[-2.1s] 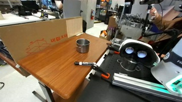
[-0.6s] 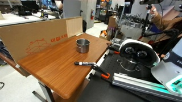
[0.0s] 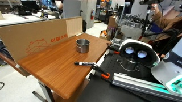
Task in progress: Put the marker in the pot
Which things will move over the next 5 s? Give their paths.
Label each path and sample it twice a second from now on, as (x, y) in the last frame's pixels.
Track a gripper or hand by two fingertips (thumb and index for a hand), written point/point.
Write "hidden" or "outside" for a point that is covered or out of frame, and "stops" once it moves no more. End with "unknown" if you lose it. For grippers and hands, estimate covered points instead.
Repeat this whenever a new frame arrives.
operator's hand: (154, 5)/(151, 7) (150, 7)/(147, 8) (146, 9)/(142, 10) (145, 15)/(140, 15) (144, 20)/(140, 20) (146, 23)/(142, 24) (147, 26)/(143, 27) (148, 29)/(143, 30) (148, 30)/(144, 30) (148, 28)/(143, 29) (147, 24)/(143, 25)
gripper: (128, 13)/(127, 13) (127, 14)/(125, 14) (119, 18)/(116, 20) (110, 26)/(106, 30) (103, 36)/(99, 41) (97, 44)/(92, 50) (94, 51)/(89, 59) (90, 55)/(84, 63) (86, 61)/(82, 69) (84, 63)/(82, 66) (83, 62)/(82, 64)

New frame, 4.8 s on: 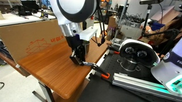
black and white marker: (85, 63) (84, 61) (83, 58) (82, 43) (80, 26) (81, 22) (82, 27) (83, 34) (84, 40) (82, 42) (82, 42)
operator's hand: (148, 26)/(143, 27) (147, 21)/(142, 21) (146, 15)/(141, 15) (144, 11)/(140, 11) (142, 12)/(138, 14) (141, 18)/(137, 19) (141, 22)/(137, 23) (142, 26)/(138, 27) (143, 29)/(139, 30) (143, 28)/(139, 28) (143, 22)/(139, 23)
gripper: (84, 62)/(82, 65) (82, 60)/(81, 62) (80, 56)/(78, 58) (78, 41)/(77, 42) (77, 19)/(74, 19) (79, 17)/(76, 17) (80, 23)/(78, 23) (81, 31)/(79, 31) (83, 38)/(81, 38) (84, 38)/(78, 40) (84, 36)/(76, 40)

